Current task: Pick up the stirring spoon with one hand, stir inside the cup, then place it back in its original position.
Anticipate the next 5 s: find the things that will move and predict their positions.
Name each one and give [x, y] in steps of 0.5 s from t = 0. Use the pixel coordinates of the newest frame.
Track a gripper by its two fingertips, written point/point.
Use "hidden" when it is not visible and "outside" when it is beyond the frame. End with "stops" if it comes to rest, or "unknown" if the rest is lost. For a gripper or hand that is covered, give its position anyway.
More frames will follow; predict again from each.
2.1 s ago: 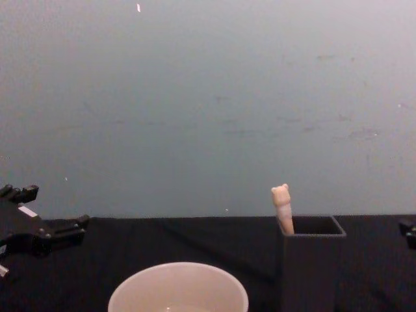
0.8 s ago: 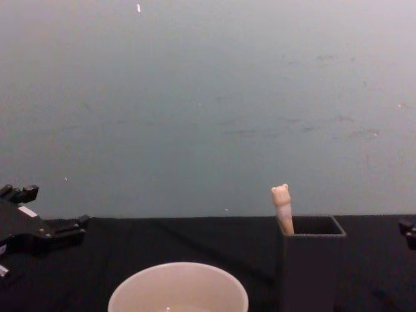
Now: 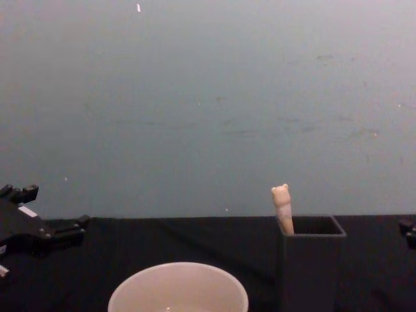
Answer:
robot's right gripper: [407, 226]/outside [402, 223]/outside [368, 187]/[415, 164] [324, 196]/[364, 175] [289, 212]/[327, 189] [265, 215]/[303, 193] [256, 218]/[295, 197] [255, 221]/[294, 200] [257, 220]/[291, 201] [266, 214]/[283, 205] [272, 211]/[280, 207]

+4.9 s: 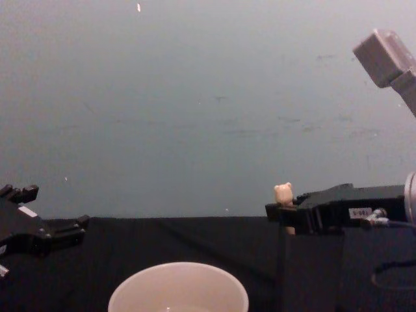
spoon with beige bear handle: [293, 250] [292, 243] [296, 200] [299, 151] [279, 119] [228, 154] [199, 204] [185, 245] [186, 257] [198, 260] [206, 268]
robot's right gripper: [272, 211]/[280, 207] [272, 203]/[280, 199] [282, 155]/[290, 152] [293, 99]/[302, 98] [278, 60]/[288, 59] [218, 102]/[228, 99] [191, 149]/[202, 144] [174, 197]/[185, 191] [174, 209]/[185, 203] [187, 212]/[198, 206] [200, 217]/[210, 210]

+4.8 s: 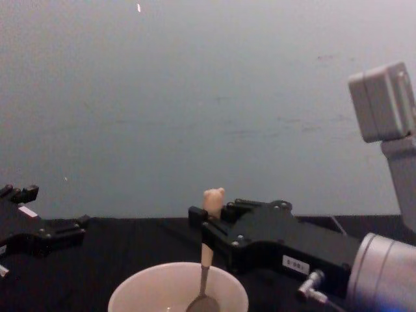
spoon with beige bear handle: [207, 262] [204, 278] [179, 285] [176, 269] [193, 262] [209, 261] [206, 274] [190, 284] [170, 276] [190, 259] [207, 261]
robot's right gripper: [195, 213]/[206, 207] [195, 225]/[205, 217] [167, 235]/[178, 227] [163, 218]/[175, 212] [183, 215]/[194, 209] [203, 213]/[214, 207] [203, 224]/[213, 217] [179, 231]/[191, 223] [160, 227]/[172, 219] [180, 214]/[191, 207] [201, 216]/[212, 208]

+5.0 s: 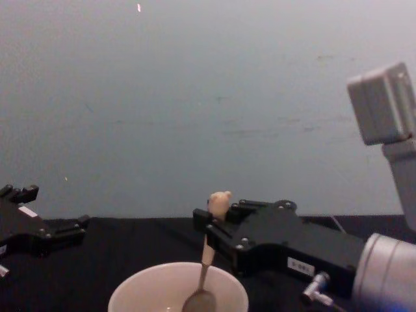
spoon with beige bear handle: [207, 261] [201, 278] [194, 288] [184, 275] [180, 261] [194, 255] [204, 200] [255, 161] [307, 123] [325, 150] [319, 199]
robot's right gripper: [201, 216]/[212, 208] [210, 230]/[220, 221] [182, 238]/[193, 229] [160, 229]/[171, 221] [173, 215]/[184, 208] [186, 210]/[197, 203] [203, 148]/[214, 143] [264, 71]/[274, 68] [309, 75]/[319, 71] [326, 104]/[335, 99] [318, 153]/[327, 148]

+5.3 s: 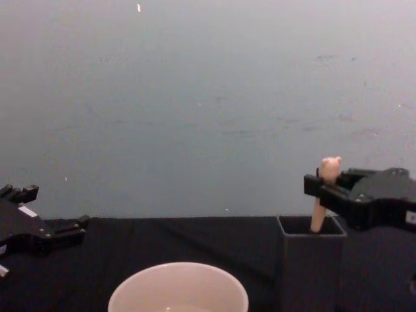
spoon with beige bear handle: [316, 229] [309, 247] [308, 255] [296, 251] [290, 249] stops
robot's right gripper: [312, 180]/[321, 175] [303, 203]/[311, 198] [301, 212]/[309, 207] [295, 215]/[312, 205] [285, 219]/[321, 199] [283, 178]/[326, 161] [336, 159]/[387, 150] [329, 228]/[376, 212] stops

